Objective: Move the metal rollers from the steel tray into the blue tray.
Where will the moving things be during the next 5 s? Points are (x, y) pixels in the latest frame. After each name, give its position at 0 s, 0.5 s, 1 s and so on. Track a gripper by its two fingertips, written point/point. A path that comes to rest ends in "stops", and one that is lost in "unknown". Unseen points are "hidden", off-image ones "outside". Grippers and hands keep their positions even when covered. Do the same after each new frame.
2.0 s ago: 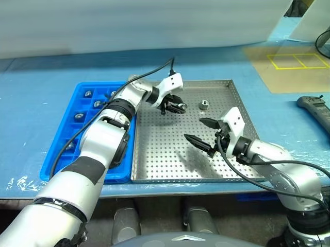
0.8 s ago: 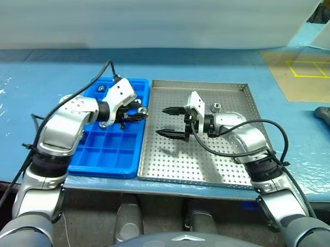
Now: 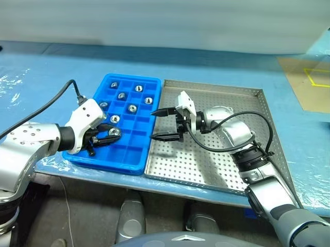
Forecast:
metal roller: (114, 133) (105, 142) (97, 150) (97, 145) (101, 144) (102, 143) (106, 146) (107, 148) (100, 152) (93, 156) hidden
metal roller: (251, 136) (252, 137) (254, 138) (258, 140) (258, 140) (258, 140) (258, 140) hidden (244, 161) (241, 158) (236, 154)
metal roller: (229, 111) (231, 112) (233, 113) (237, 115) (237, 115) (236, 114) (237, 114) (236, 114) (228, 111) hidden (211, 107)
left gripper: (115, 127)/(121, 137) (104, 137)/(111, 146) (95, 145)/(103, 153) (95, 141)/(104, 148) (99, 141)/(108, 147) (100, 139)/(108, 147) (102, 136)/(116, 147) (107, 125)/(123, 137) (117, 112)/(132, 125) (133, 103)/(147, 117) (156, 99)/(168, 112)
right gripper: (151, 114)/(150, 137) (149, 116)/(149, 139) (149, 118)/(149, 141) (151, 119)/(152, 142) (152, 119)/(152, 142) (152, 119)/(152, 142) (152, 119)/(152, 141) (155, 116)/(153, 138) (162, 113)/(157, 134) (172, 113)/(165, 133) (184, 114)/(173, 133)

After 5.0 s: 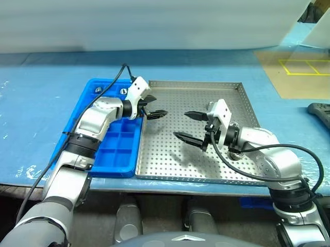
metal roller: hidden hidden hidden (74, 173) hidden hidden hidden hidden hidden hidden (90, 159)
metal roller: (236, 154) hidden hidden (224, 147) (225, 147) (228, 148) (229, 149) (226, 143) (211, 130) (183, 116) (161, 113)
metal roller: (233, 127) hidden hidden (218, 121) (218, 121) (221, 122) (222, 122) (222, 122) (221, 122) hidden hidden
metal roller: (211, 107) (207, 105) (203, 104) (198, 103) (197, 103) (200, 104) (201, 104) (200, 104) (202, 104) (208, 105) (216, 107)
left gripper: (156, 99)/(168, 112) (181, 103)/(189, 119) (191, 107)/(195, 125) (198, 111)/(198, 131) (192, 114)/(191, 135) (186, 117)/(185, 138) (185, 116)/(184, 137) (181, 115)/(181, 136) (172, 112)/(174, 133) (153, 110)/(160, 131) (133, 114)/(144, 135)
right gripper: (184, 114)/(173, 133) (206, 118)/(191, 135) (223, 126)/(206, 139) (239, 135)/(219, 145) (239, 141)/(220, 149) (235, 141)/(218, 149) (233, 144)/(219, 153) (229, 139)/(218, 147) (214, 127)/(205, 134) (184, 113)/(177, 120) (160, 109)/(155, 119)

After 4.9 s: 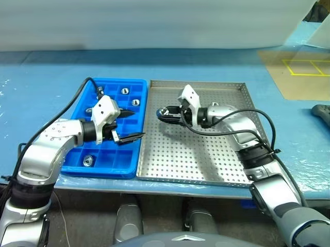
metal roller: (88, 161) (97, 155) (106, 149) (113, 145) (114, 144) (113, 144) (107, 147) (92, 154) hidden hidden hidden
metal roller: (163, 112) (149, 117) (135, 122) (130, 126) (134, 129) (135, 131) (136, 132) hidden hidden hidden (106, 143)
metal roller: hidden hidden hidden (266, 146) (267, 146) (265, 146) (257, 141) (238, 130) (230, 126) (228, 124) (227, 124)
metal roller: (214, 107) (226, 111) (238, 116) (246, 119) (247, 120) (246, 119) (237, 115) (217, 108) (210, 105) (207, 105) (206, 104)
left gripper: (135, 113)/(145, 133) (125, 121)/(139, 141) (115, 129)/(132, 148) (109, 133)/(128, 152) (111, 132)/(128, 151) (115, 130)/(132, 149) (126, 125)/(142, 144) (144, 118)/(156, 137) (156, 114)/(166, 133) (165, 109)/(173, 129) (171, 107)/(178, 127)
right gripper: (162, 109)/(158, 118) (149, 113)/(144, 123) (135, 118)/(131, 128) (130, 122)/(126, 132) (135, 125)/(131, 135) (139, 118)/(134, 131) (156, 104)/(148, 121) (188, 95)/(175, 108) (208, 100)/(194, 111) (224, 109)/(209, 119) (232, 116)/(217, 124)

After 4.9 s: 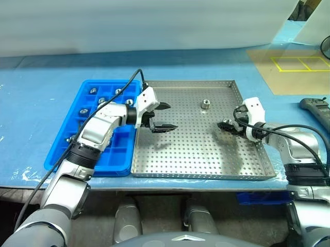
metal roller: (106, 143) (106, 143) (106, 143) (106, 143) (105, 144) (110, 141) (119, 137) (123, 134) (121, 135) (115, 137) (110, 139)
metal roller: (227, 123) (227, 124) (227, 125) (220, 124) (184, 116) (155, 113) (143, 114) (144, 119) hidden hidden hidden
metal roller: (206, 104) (206, 104) (206, 105) (207, 105) hidden (216, 107) (226, 110) (232, 112) (228, 111) (219, 108) (212, 105)
left gripper: (171, 107)/(178, 127) (171, 107)/(178, 127) (171, 107)/(178, 127) (167, 107)/(175, 127) (149, 107)/(158, 126) (129, 118)/(141, 137) (120, 128)/(135, 146) (123, 129)/(137, 147) (134, 122)/(147, 140) (147, 113)/(159, 131) (161, 104)/(171, 122)
right gripper: (232, 115)/(217, 124) (231, 117)/(218, 125) (229, 120)/(219, 127) (221, 120)/(213, 126) (184, 112)/(176, 120) (154, 109)/(148, 117) (143, 110)/(137, 119) (143, 109)/(136, 122) (162, 102)/(152, 116) (190, 95)/(178, 105) (214, 91)/(201, 99)

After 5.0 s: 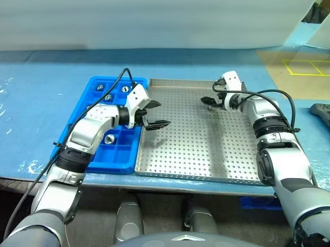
metal roller: hidden hidden hidden hidden hidden hidden (89, 155) (97, 150) (103, 148) (107, 146) (110, 144)
metal roller: (110, 139) (109, 139) (108, 140) (108, 140) (108, 140) (107, 140) (111, 139) (119, 136) (124, 134) (129, 133) (132, 131)
metal roller: hidden hidden (127, 124) (127, 124) (127, 124) hidden (131, 123) (139, 121) (145, 121) hidden hidden
metal roller: (212, 105) (212, 105) (211, 105) (210, 105) (201, 97) (180, 89) (158, 100) (143, 114) (140, 131) (139, 144) (138, 147)
left gripper: (161, 104)/(171, 122) (163, 105)/(172, 123) (164, 106)/(173, 124) (165, 107)/(174, 125) (161, 105)/(171, 123) (148, 104)/(160, 121) (133, 113)/(146, 130) (124, 128)/(138, 147) (118, 137)/(134, 157) (115, 140)/(131, 162) (116, 141)/(132, 162)
right gripper: (214, 91)/(201, 99) (215, 94)/(201, 102) (215, 97)/(202, 105) (213, 100)/(203, 107) (203, 94)/(196, 99) (180, 85)/(174, 91) (158, 95)/(152, 103) (144, 109)/(140, 119) (141, 125)/(140, 136) (141, 137)/(141, 149) (139, 141)/(141, 153)

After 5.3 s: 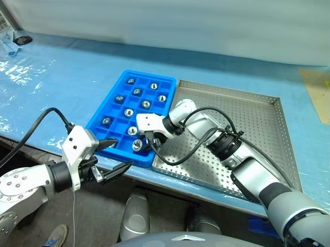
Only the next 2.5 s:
metal roller: (138, 145) (147, 147) (144, 148) (137, 149) (126, 153) (121, 155)
left gripper: (118, 140)/(133, 162) (119, 138)/(134, 160) (125, 130)/(140, 150) (134, 120)/(148, 137) (144, 111)/(157, 127) (149, 107)/(162, 121)
right gripper: (139, 139)/(140, 151) (143, 137)/(146, 152) (144, 118)/(144, 135) (164, 110)/(156, 125) (190, 111)/(177, 124) (203, 113)/(188, 125)

